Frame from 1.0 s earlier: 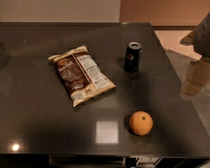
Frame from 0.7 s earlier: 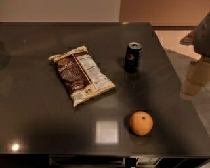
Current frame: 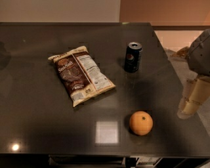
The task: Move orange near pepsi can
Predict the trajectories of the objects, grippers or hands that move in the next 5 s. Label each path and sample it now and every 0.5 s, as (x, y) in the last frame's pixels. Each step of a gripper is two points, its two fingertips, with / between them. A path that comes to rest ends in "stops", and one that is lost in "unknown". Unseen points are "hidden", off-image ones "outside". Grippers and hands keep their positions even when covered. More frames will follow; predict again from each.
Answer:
orange: (141, 123) (141, 123) (141, 123) (141, 123) (141, 123) (141, 123) (141, 123) (142, 111) (142, 99) (146, 82) (149, 73)
robot gripper: (171, 56)/(182, 117) (155, 72)/(173, 133) (144, 81)/(164, 144) (140, 87)/(160, 149) (137, 92)/(157, 154) (134, 98)/(151, 152) (132, 111)/(139, 138) (133, 100)/(139, 125) (135, 89)/(138, 111) (139, 74)/(141, 93) (143, 66)/(143, 82)

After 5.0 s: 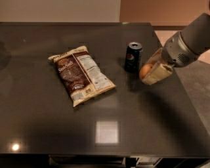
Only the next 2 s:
orange: (149, 73) (149, 73) (148, 72) (148, 72) (146, 70)
robot gripper: (143, 66)/(143, 82) (144, 67)/(143, 81) (143, 67)/(142, 80) (143, 67)/(142, 78) (142, 66)/(140, 76)

